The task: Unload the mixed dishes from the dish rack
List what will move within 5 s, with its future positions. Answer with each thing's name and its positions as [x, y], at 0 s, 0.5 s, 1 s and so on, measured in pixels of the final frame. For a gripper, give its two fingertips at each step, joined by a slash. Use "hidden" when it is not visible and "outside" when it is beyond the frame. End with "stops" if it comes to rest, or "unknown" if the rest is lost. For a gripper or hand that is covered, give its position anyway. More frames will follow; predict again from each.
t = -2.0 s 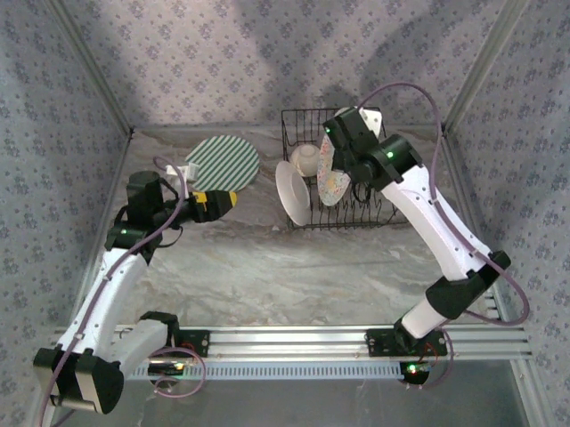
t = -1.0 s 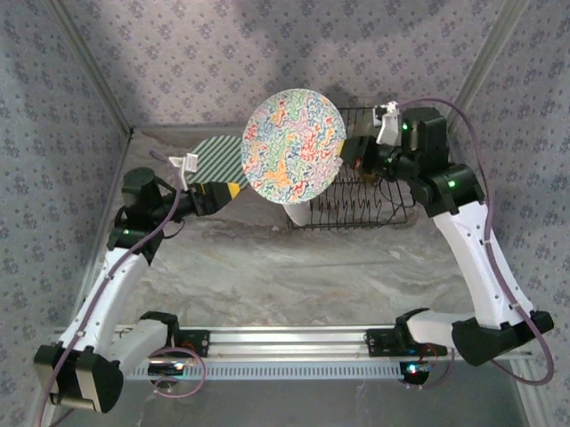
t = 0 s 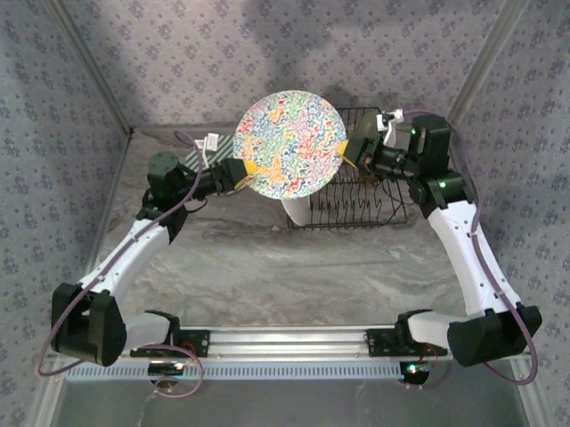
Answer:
multicoloured patterned plate: [289, 145] [289, 144] [289, 142] [288, 142] [262, 124] [213, 118] [212, 154] [219, 165] stops
robot's left gripper: [253, 170]/[255, 166] [252, 162]/[253, 160] [252, 159]/[252, 159] [252, 160]/[252, 160] [229, 146]/[229, 146] [184, 149]/[184, 148] [191, 174]/[191, 174] [199, 182]/[199, 181] [202, 177]/[202, 176] stops
robot's right gripper: [339, 149]/[339, 149] [339, 149]/[339, 149] [338, 148]/[338, 148] [335, 138]/[345, 156] [346, 147]/[366, 161] [322, 165]/[349, 168] [307, 177]/[335, 175] [306, 178]/[334, 176] [305, 182]/[332, 180] stops

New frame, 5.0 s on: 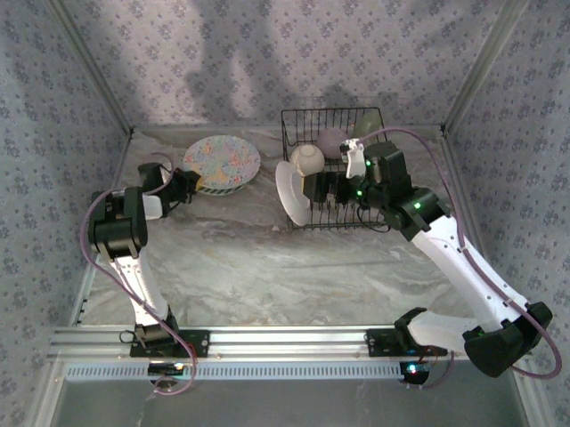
robot's left gripper: [202, 177]/[202, 177] [199, 177]/[200, 170] [196, 184]/[199, 164] [184, 184]/[191, 159] [174, 166]/[189, 144] [190, 207]/[209, 194] [192, 215]/[211, 202] stops
robot's right gripper: [305, 182]/[332, 181] [305, 183]/[333, 181] [300, 187]/[328, 185] [304, 192]/[336, 189] [297, 196]/[332, 191] [277, 189]/[312, 182] [270, 193]/[297, 186] [281, 192]/[296, 187] [290, 188]/[294, 186] [297, 183]/[298, 183] [301, 180]/[302, 180]

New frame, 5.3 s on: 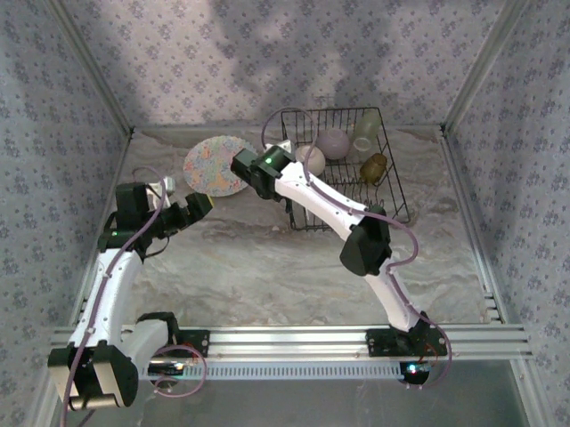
white plate with dark motif: [302, 189] [305, 185] [312, 180] [331, 179] [330, 179] [329, 178] [326, 178] [320, 178] [318, 177] [317, 176] [316, 181]
robot's left gripper: [191, 216]/[211, 203] [192, 216]/[211, 203] [192, 216]/[211, 203] [195, 212]/[213, 198] [217, 208]/[233, 198] [262, 199]/[277, 197] [280, 192]/[295, 192] [283, 189]/[294, 187] [288, 182]/[292, 181] [289, 181]/[290, 181] [287, 186]/[287, 186]
robot's right gripper: [304, 177]/[305, 177] [309, 169]/[309, 168] [314, 163]/[314, 163] [338, 165]/[339, 165] [369, 178]/[370, 178] [369, 178]/[370, 178] [361, 177]/[361, 177] [356, 177]/[357, 177] [354, 176]/[354, 176] [354, 176]/[354, 176] [340, 165]/[359, 177]

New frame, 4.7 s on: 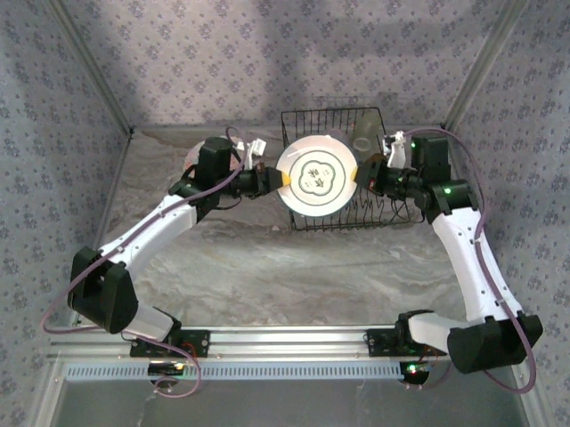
white plate with dark motif: [317, 176] [315, 183] [276, 158] [240, 146] [230, 157] [226, 156] [223, 156] [222, 157] stops
robot's left gripper: [288, 182]/[289, 181] [286, 187]/[287, 187] [260, 173]/[260, 172] [216, 159]/[216, 159] [212, 171]/[212, 170] [209, 171]/[209, 170] [207, 170]/[207, 170] [206, 171]/[206, 170] [205, 172]/[205, 171] [204, 174]/[205, 171] [202, 175]/[205, 166]
robot's right gripper: [352, 175]/[353, 176] [342, 163]/[363, 176] [341, 164]/[363, 172] [333, 168]/[355, 173] [328, 177]/[349, 179] [325, 182]/[347, 184] [324, 184]/[346, 186] [322, 186]/[345, 188] [320, 187]/[344, 188] stops

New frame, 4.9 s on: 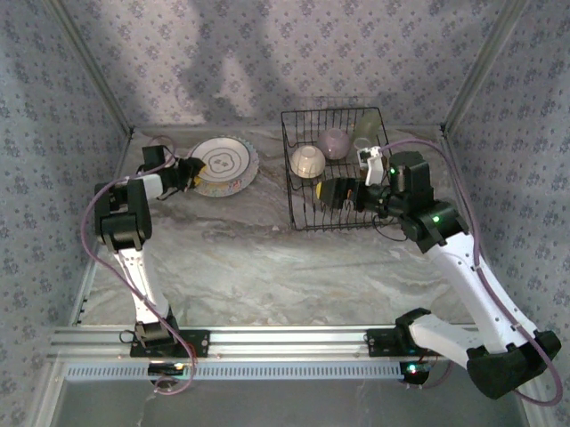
black wire dish rack: [343, 172] [343, 172] [343, 172] [343, 172] [343, 172] [343, 172] [343, 172] [343, 172] [343, 172] [349, 176] [368, 189]
white bowl: [308, 161] [308, 161] [308, 161] [308, 161] [308, 161] [308, 161] [308, 161] [308, 161] [308, 161] [315, 166] [331, 178]
lilac bowl: [333, 143] [333, 143] [333, 143] [333, 143] [333, 143] [333, 143] [333, 143] [333, 143] [333, 143] [340, 148] [357, 159]
pale green translucent cup: [368, 126] [368, 126] [368, 126] [368, 126] [368, 126] [368, 126] [368, 126] [368, 126] [368, 126] [374, 131] [394, 145]
clear glass: [360, 150] [360, 150] [360, 150] [360, 150] [360, 150] [360, 150] [360, 150] [360, 150] [360, 150] [366, 155] [384, 169]
amber glass: [374, 168] [374, 168] [374, 168] [374, 168] [374, 168] [374, 168] [374, 168] [374, 168] [374, 168] [380, 173] [397, 189]
robot's left gripper: [203, 175]/[206, 167] [196, 176]/[202, 160] [189, 179]/[198, 159] [178, 176]/[192, 154] [220, 183]/[243, 172] [264, 198]/[287, 195] [279, 198]/[296, 196] [286, 200]/[295, 199] [290, 201]/[291, 201] [298, 207]/[299, 207] [312, 219]/[313, 219]
robot's right gripper: [318, 188]/[342, 189] [318, 188]/[342, 189] [318, 189]/[342, 190] [322, 192]/[347, 194] [336, 183]/[366, 189] [341, 179]/[371, 186] [343, 178]/[373, 186] [345, 183]/[374, 192] [345, 183]/[374, 192] [359, 175]/[389, 187] [376, 161]/[406, 173]

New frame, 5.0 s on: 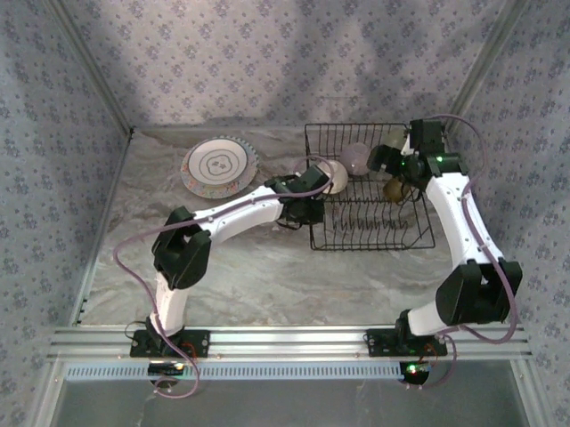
black wire dish rack: [367, 189] [380, 198] stops
white bowl: [330, 177] [340, 185] stops
lilac bowl: [356, 158] [369, 168] stops
pale green translucent cup: [394, 144] [406, 157] [407, 157] stops
clear glass: [383, 168] [395, 179] stops
amber glass: [396, 189] [408, 201] stops
robot's left gripper: [312, 219]/[313, 219] [316, 235]/[326, 235] [303, 222]/[333, 226] [277, 222]/[309, 227] [270, 221]/[302, 224] [272, 217]/[302, 221] [271, 214]/[300, 219] [268, 213]/[298, 217] [267, 212]/[297, 216] [266, 211]/[296, 215] [264, 209]/[293, 212]
robot's right gripper: [375, 161]/[406, 173] [388, 154]/[419, 165] [398, 151]/[428, 164] [397, 150]/[423, 164] [399, 148]/[423, 162] [401, 149]/[423, 162] [403, 149]/[423, 162] [402, 146]/[420, 159] [404, 146]/[419, 156] [405, 147]/[418, 156] [412, 142]/[425, 151]

